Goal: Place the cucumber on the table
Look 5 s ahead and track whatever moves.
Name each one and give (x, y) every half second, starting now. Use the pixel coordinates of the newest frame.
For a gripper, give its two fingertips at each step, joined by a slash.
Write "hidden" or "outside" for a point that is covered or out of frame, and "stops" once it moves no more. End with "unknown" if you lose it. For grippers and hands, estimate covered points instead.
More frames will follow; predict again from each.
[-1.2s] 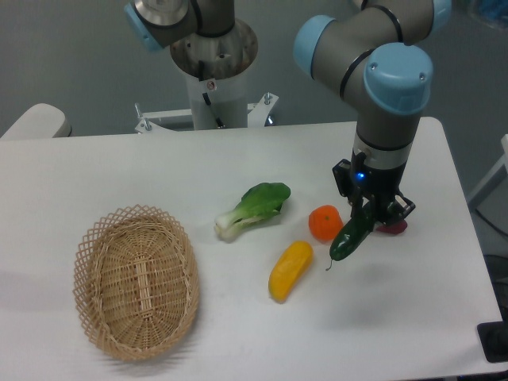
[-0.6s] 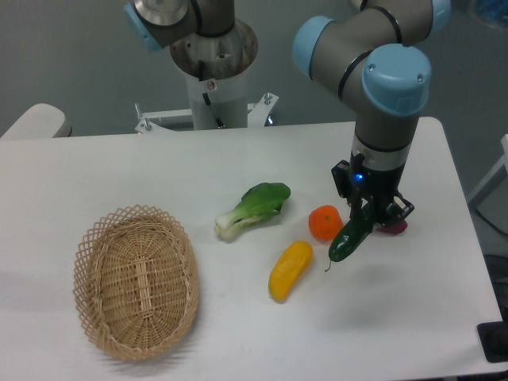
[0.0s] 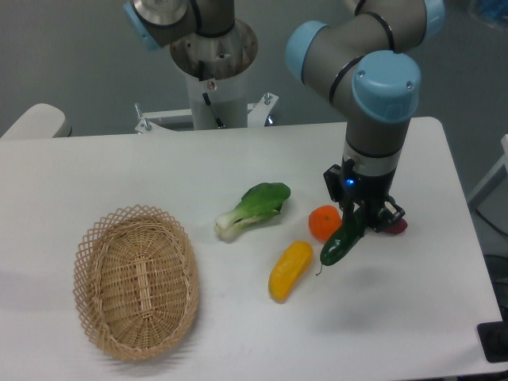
dark green cucumber: (355, 231) (338, 236) (345, 243) (362, 265) (362, 294) (346, 310) (340, 314) stops
gripper: (359, 230)/(351, 225) (339, 236)/(332, 230) (341, 238)/(334, 232) (374, 269)/(366, 263) (370, 299)/(363, 293) (343, 312)/(337, 306) (353, 321)/(327, 296) (372, 316)/(333, 287) (295, 296)/(248, 278) (231, 277)/(185, 261) (239, 265)/(195, 250)

